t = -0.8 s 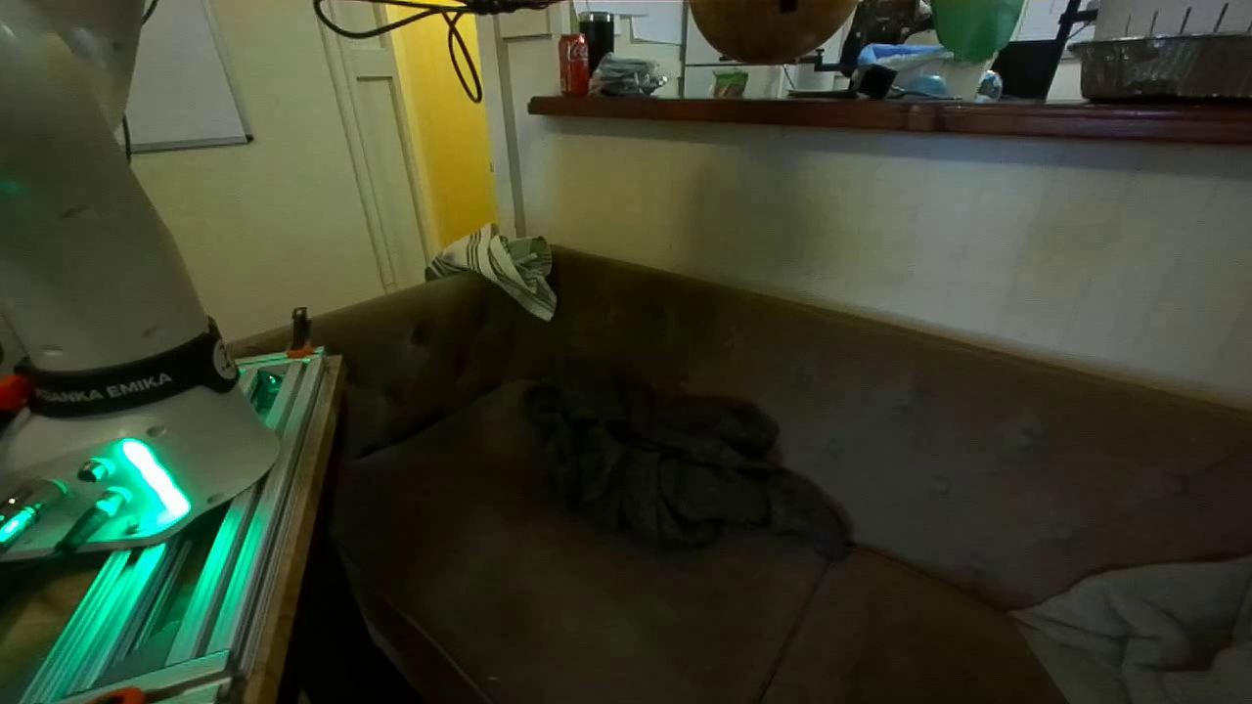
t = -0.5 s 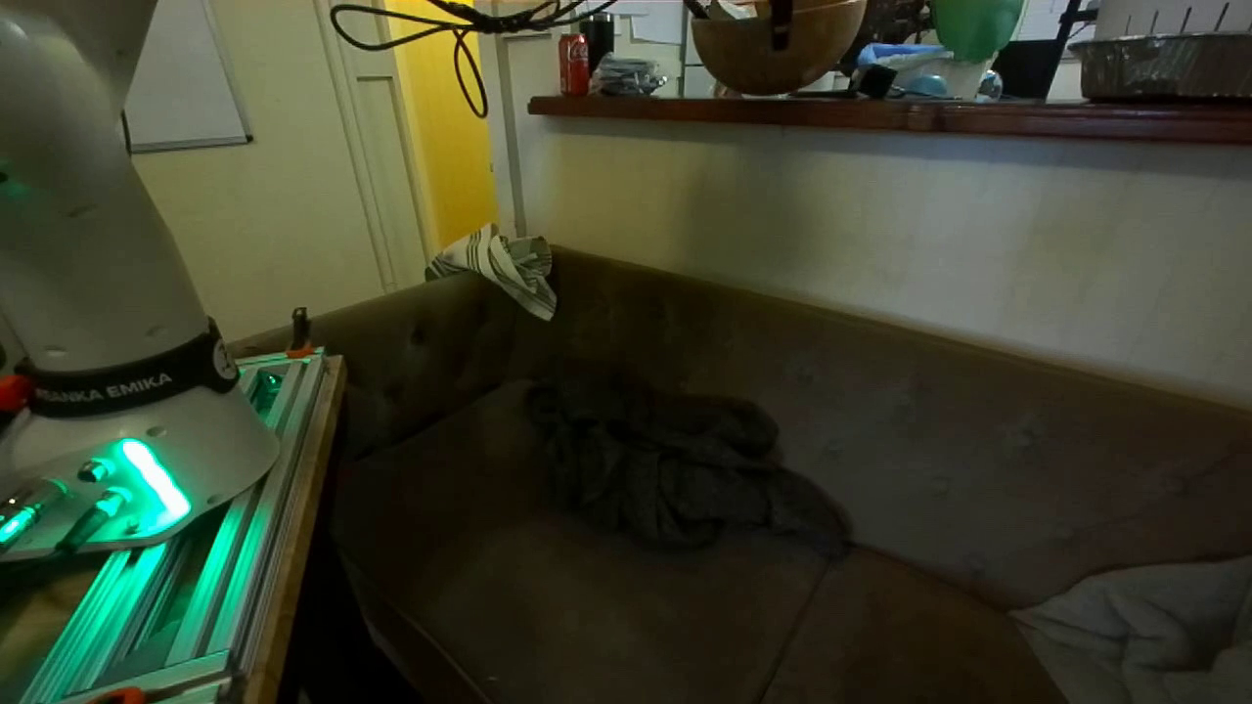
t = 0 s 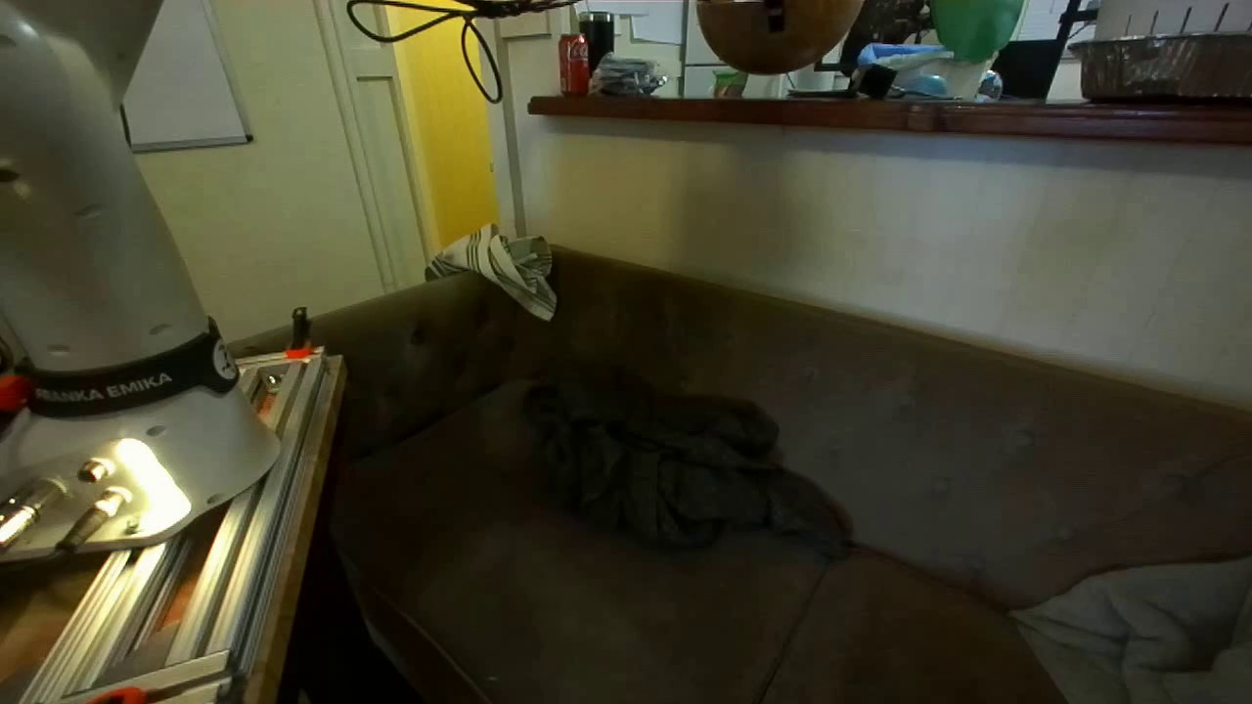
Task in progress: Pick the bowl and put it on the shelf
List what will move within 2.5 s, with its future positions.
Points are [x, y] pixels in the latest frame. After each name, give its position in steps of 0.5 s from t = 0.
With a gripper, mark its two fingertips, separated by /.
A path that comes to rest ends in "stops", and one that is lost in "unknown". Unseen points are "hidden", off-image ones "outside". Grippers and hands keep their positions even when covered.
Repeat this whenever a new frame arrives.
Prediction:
wooden bowl: [779, 23] [782, 37] [782, 46] stops
gripper: [779, 29]/[779, 25] [778, 38]/[779, 35] [777, 47]/[778, 43] [776, 35]/[777, 30] outside outside

